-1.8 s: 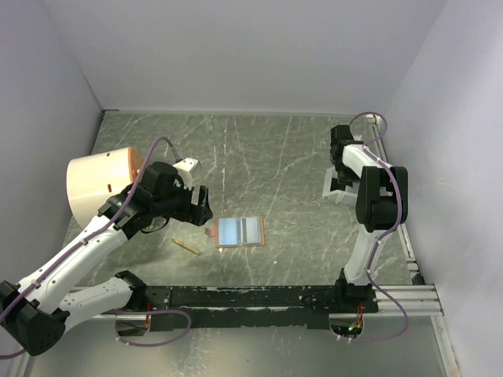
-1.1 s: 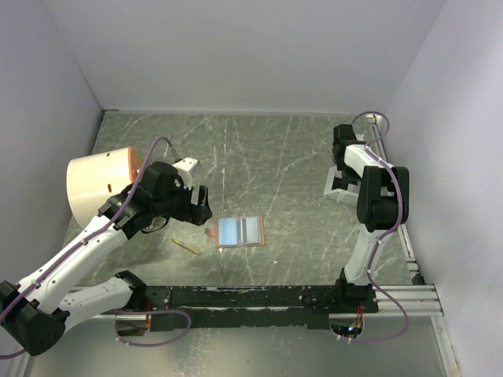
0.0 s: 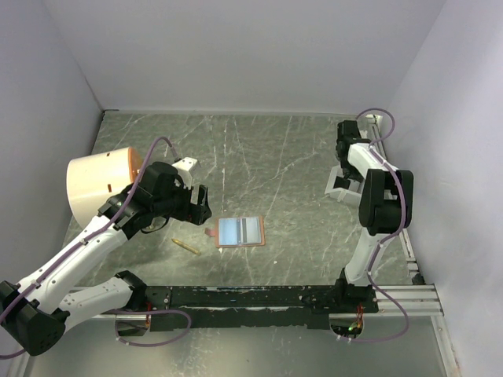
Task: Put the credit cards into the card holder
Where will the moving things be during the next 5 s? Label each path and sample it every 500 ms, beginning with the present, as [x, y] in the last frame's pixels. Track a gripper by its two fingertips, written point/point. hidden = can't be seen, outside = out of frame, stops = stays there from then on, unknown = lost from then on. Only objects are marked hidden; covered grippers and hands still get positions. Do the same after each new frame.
silver credit card: hidden [358, 181] [358, 180] [357, 179] hidden hidden hidden hidden hidden hidden [257, 207]
robot's left gripper: [188, 206]/[211, 213] [188, 205]/[211, 213] [188, 206]/[211, 213] [187, 205]/[210, 212] [185, 204]/[209, 211] [185, 203]/[208, 210] [183, 202]/[206, 209] [181, 202]/[205, 208] [181, 201]/[205, 207] [190, 197]/[209, 209] [213, 204]/[226, 218]
robot's right gripper: [361, 180]/[362, 180] [358, 173]/[359, 173] [356, 169]/[357, 169] [352, 166]/[353, 166] [345, 158]/[346, 158] [331, 160]/[334, 160] [330, 174]/[338, 175] [335, 177]/[337, 177] [344, 165]/[345, 166] [317, 154]/[318, 154] [262, 197]/[262, 196]

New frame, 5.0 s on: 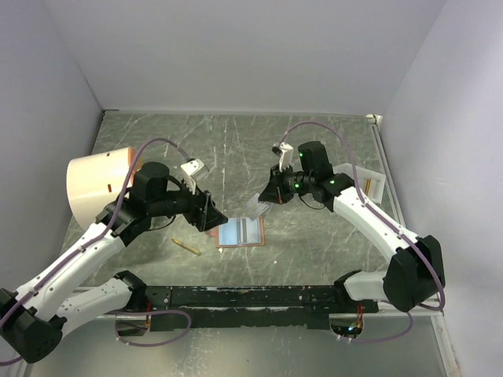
silver credit card: [257, 207] [238, 228] [235, 229] [233, 220] [230, 209] [236, 210] [245, 215] [251, 223] [250, 226] [248, 227] [246, 225]
robot's left gripper: [215, 205]/[227, 219] [228, 218]/[233, 226] [230, 228]/[230, 228] [228, 220]/[228, 220] [226, 209]/[226, 209] [221, 206]/[228, 208] [216, 216]/[219, 216] [220, 234]/[220, 234] [217, 239]/[217, 239] stops
robot's right gripper: [259, 198]/[260, 198] [242, 217]/[242, 216] [240, 218]/[240, 216] [237, 204]/[242, 200] [237, 205]/[239, 204] [237, 205]/[237, 205] [250, 204]/[250, 204] [257, 220]/[258, 221] [255, 220]/[255, 220] [253, 220]/[254, 220] [250, 219]/[251, 219]

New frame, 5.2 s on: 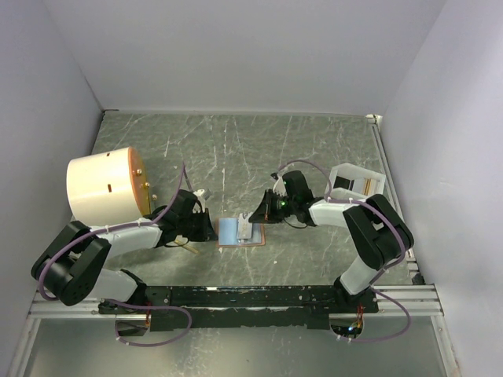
silver credit card: [245, 226] [245, 229] [244, 230] [242, 231] [240, 231] [240, 231] [240, 232] [235, 232] [230, 232] stops
robot's left gripper: [217, 238]/[217, 238] [217, 238]/[217, 238] [217, 238]/[217, 238] [217, 238]/[217, 238] [217, 238]/[217, 238] [217, 238]/[217, 238] [218, 238]/[218, 238] [218, 238]/[218, 238] [218, 239]/[218, 239] [211, 230]/[219, 229] [213, 230]/[217, 230]
robot's right gripper: [250, 220]/[250, 220] [250, 224]/[251, 224] [248, 226]/[248, 226] [245, 225]/[245, 225] [242, 225]/[244, 225] [244, 221]/[251, 222] [242, 224]/[250, 225] [235, 228]/[242, 229] [231, 232]/[237, 233] [241, 223]/[252, 223] [253, 224]/[268, 225]

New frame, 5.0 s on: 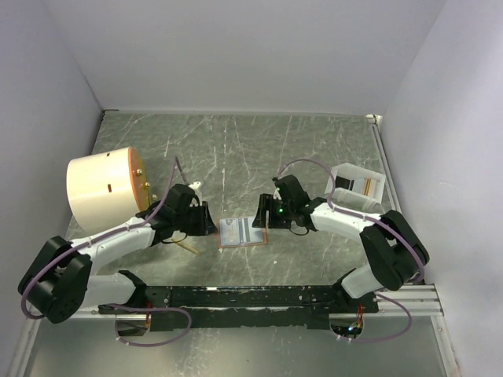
robot's left gripper: [213, 231]/[217, 230] [213, 235]/[214, 235] [213, 237]/[214, 237] [215, 236]/[216, 236] [217, 236]/[217, 236] [218, 236]/[219, 236] [220, 236]/[221, 236] [222, 236]/[223, 235] [223, 235]/[223, 235] stops
robot's right gripper: [253, 225]/[268, 226] [251, 227]/[266, 229] [248, 226]/[261, 229] [243, 222]/[253, 226] [239, 217]/[248, 221] [233, 218]/[242, 221] [256, 218]/[270, 221] [257, 223]/[270, 227] [250, 222]/[260, 227] [247, 219]/[256, 223] [240, 222]/[246, 224]

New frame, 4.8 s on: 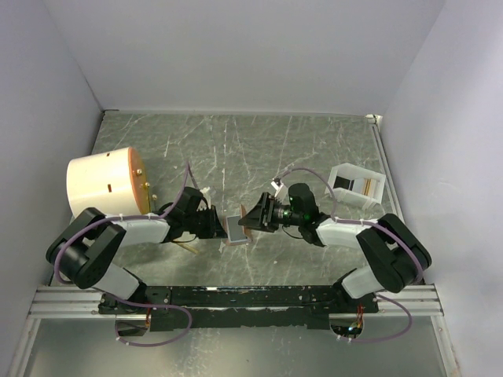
robot's left gripper: [225, 236]/[227, 236] [218, 225]/[223, 225] [208, 224]/[212, 224] [206, 225]/[207, 225] [214, 228]/[215, 228] [216, 228]/[217, 228] stops
robot's right gripper: [239, 222]/[247, 225] [239, 225]/[244, 227] [235, 227]/[240, 228] [237, 226]/[241, 226] [233, 227]/[237, 226] [228, 229]/[231, 228] [221, 226]/[223, 226] stops

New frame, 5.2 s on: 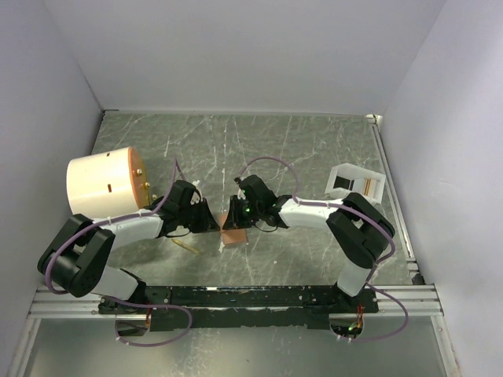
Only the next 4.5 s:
robot's left gripper: [218, 228]/[219, 228] [217, 227]/[219, 226] [221, 215]/[222, 214] [221, 218]/[222, 217] [221, 218]/[222, 218] [221, 218]/[222, 217] [222, 213]/[223, 213] [226, 225]/[226, 225] stops

